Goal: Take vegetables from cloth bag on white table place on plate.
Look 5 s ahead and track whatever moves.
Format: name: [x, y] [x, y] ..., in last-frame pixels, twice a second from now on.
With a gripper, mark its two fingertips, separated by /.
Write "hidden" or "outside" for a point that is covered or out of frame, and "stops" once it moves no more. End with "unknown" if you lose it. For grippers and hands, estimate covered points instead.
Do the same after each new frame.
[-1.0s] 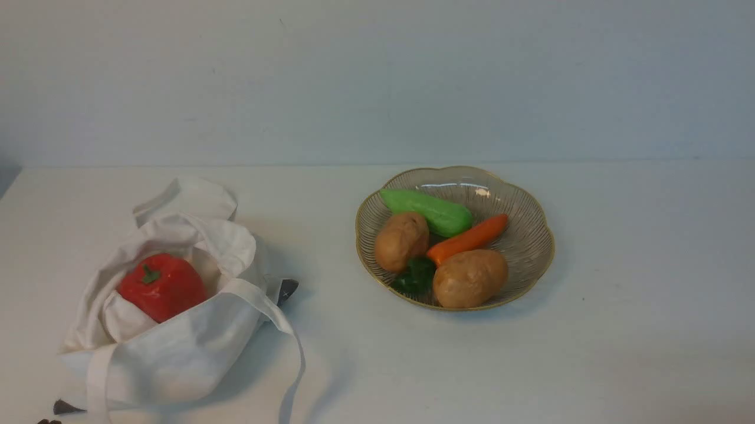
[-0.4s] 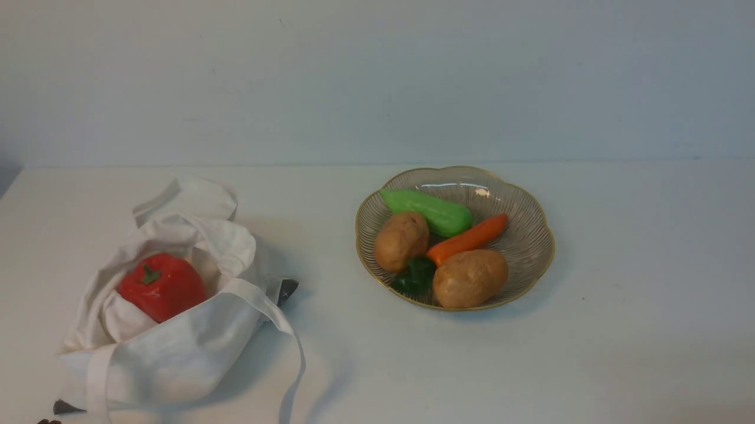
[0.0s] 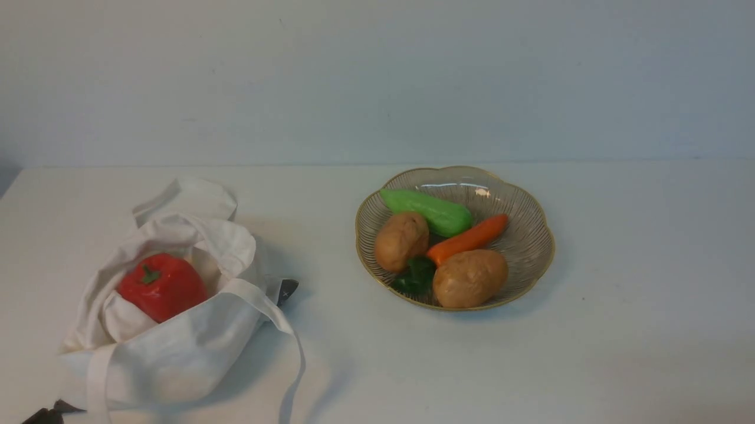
red bell pepper: [163, 289] [163, 289] [163, 289] [163, 289] [163, 289] [163, 289] [163, 284] [213, 249] [341, 215] [452, 221] [499, 218]
robot's left gripper: outside outside [75, 262]/[75, 262] [160, 244]/[160, 244] [146, 253]/[154, 253] [127, 262]/[160, 265] [149, 273]/[150, 273] [173, 232]/[175, 233] [356, 170]/[357, 170] [458, 180]/[459, 180] [492, 201]/[497, 202]

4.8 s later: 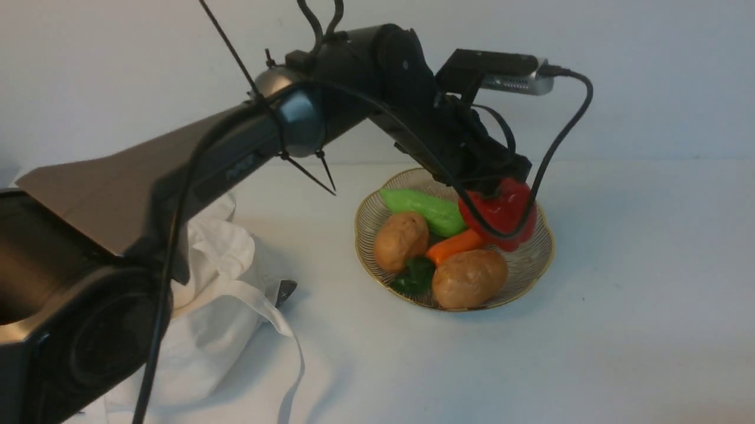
red bell pepper: [498, 213] [500, 224] [501, 233] stops
robot's left gripper: [492, 186]/[494, 187] [484, 200]/[513, 206] [424, 72]/[425, 72] outside outside outside outside outside outside stops

